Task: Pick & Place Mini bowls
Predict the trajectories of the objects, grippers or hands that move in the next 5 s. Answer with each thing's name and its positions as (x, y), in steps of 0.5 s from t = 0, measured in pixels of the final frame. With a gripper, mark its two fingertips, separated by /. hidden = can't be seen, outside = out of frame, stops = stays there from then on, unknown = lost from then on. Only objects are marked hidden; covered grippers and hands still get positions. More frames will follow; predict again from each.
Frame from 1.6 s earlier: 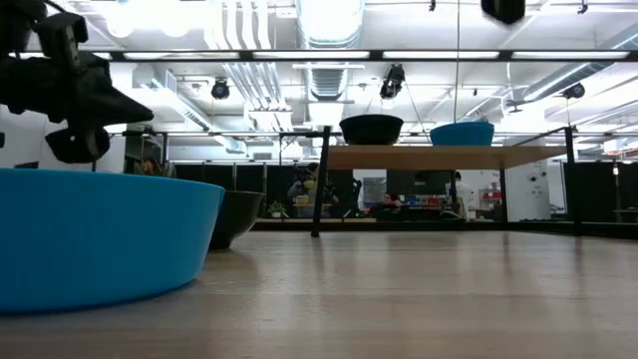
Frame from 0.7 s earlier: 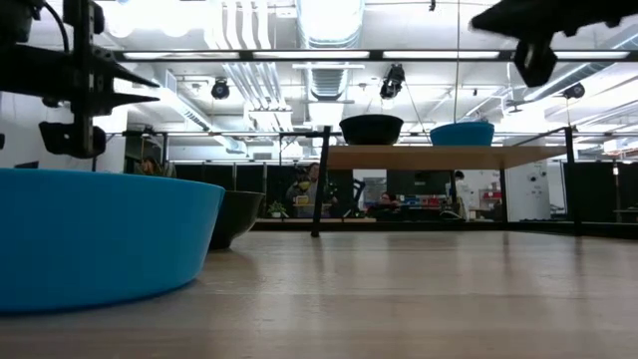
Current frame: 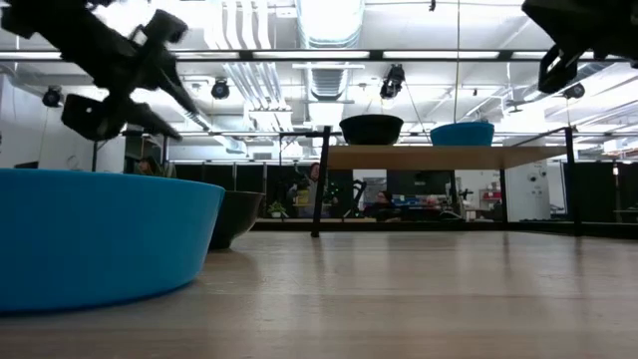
black mini bowl: (208, 218) (208, 218) (208, 218) (210, 218) (222, 203) (267, 127) (309, 61) (340, 54) (364, 78) (371, 106) (369, 116)
robot's left gripper: (180, 120)/(194, 97) (188, 151)/(207, 134) (180, 186)/(199, 175) (179, 203)/(193, 197) (203, 194)/(204, 194) (236, 137)/(236, 137) (282, 63)/(282, 63) (313, 52)/(313, 52) (343, 71)/(343, 71) (346, 104)/(346, 104) (343, 112)/(344, 111)
robot's right gripper: (524, 6)/(524, 6) (524, 27)/(524, 27) stops

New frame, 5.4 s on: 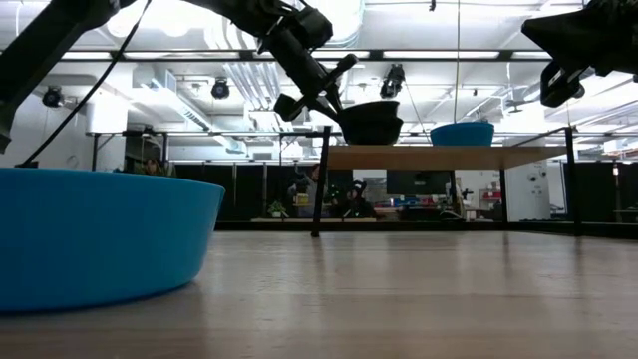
robot's left gripper: (343, 112)/(344, 111) (344, 112)/(345, 111) (347, 116)/(348, 115) (343, 118)/(349, 113) (341, 116)/(351, 108) (343, 105)/(352, 96) (337, 104)/(346, 95) (337, 104)/(346, 96) (338, 97)/(347, 88) (309, 71)/(317, 59) (233, 44)/(237, 30)

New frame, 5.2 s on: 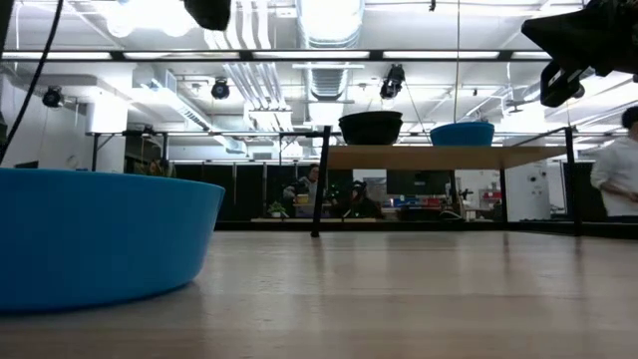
black mini bowl: hidden hidden hidden hidden hidden hidden hidden (72, 32) (191, 33) (314, 52) (362, 80)
robot's left gripper: (215, 25)/(216, 9) (77, 21)/outside outside outside outside outside outside outside (200, 32)/(200, 32) (286, 55)/(286, 55) (336, 86)/(336, 86)

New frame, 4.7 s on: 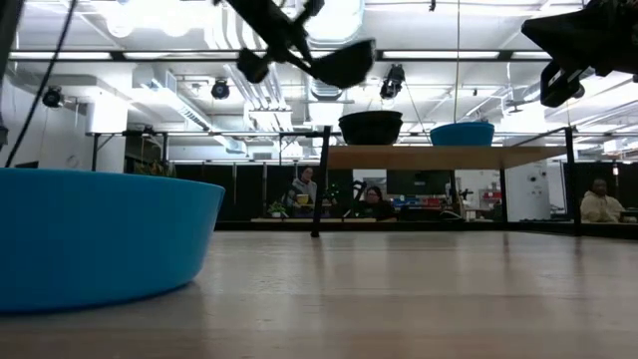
black mini bowl: (343, 65) (375, 91) (368, 104) (367, 110) (370, 114) stops
robot's left gripper: (314, 64)/(314, 64) (349, 87)/(349, 87) (338, 106)/(338, 106) (338, 106)/(339, 105) (341, 107)/(342, 106) (341, 110)/(345, 106) (341, 106)/(348, 100) (338, 101)/(346, 95) (330, 87)/(337, 80) (320, 79)/(327, 71) (304, 65)/(311, 56)

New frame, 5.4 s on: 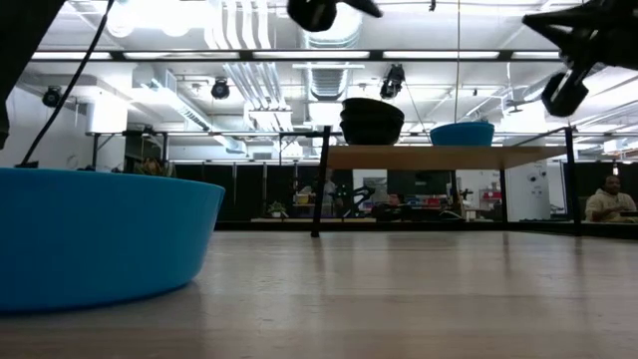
blue mini bowl: (65, 238) (65, 238) (65, 238) (65, 238) (65, 238) (65, 238) (65, 238) (65, 238) (66, 238) (69, 238) (80, 221)
robot's left gripper: (364, 2)/outside outside outside outside outside outside outside outside outside outside outside
robot's right gripper: (524, 20)/(524, 20) (521, 33)/(521, 33) (521, 32)/(521, 32) (497, 54)/(497, 54) (426, 43)/(426, 43) (342, 28)/(354, 43) (250, 63)/(286, 94) (231, 150)/(269, 169) (199, 168)/(240, 186) (205, 197)/(237, 209) (206, 208)/(213, 211)

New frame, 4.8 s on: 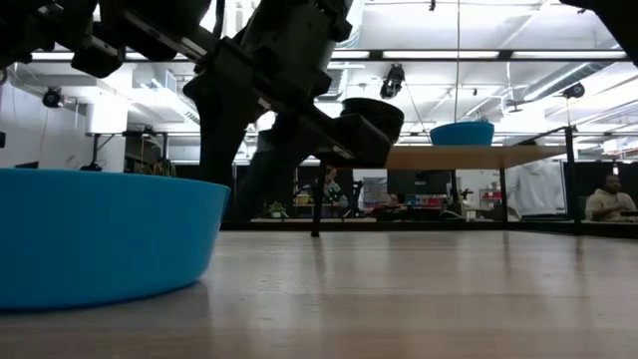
blue mini bowl: (72, 237) (101, 172) (183, 94) (317, 39) (396, 35) (434, 71) (457, 102) (459, 123) (461, 128) stops
robot's right gripper: (204, 207)/(227, 216) (209, 199)/(209, 199) (270, 124)/(270, 124) (370, 55)/(370, 55) (425, 22)/(425, 22) (468, 60)/(468, 60) (481, 99)/(481, 99) (485, 119)/(485, 119) (477, 120)/(490, 122) (467, 103)/(480, 106) (480, 120)/(480, 120)

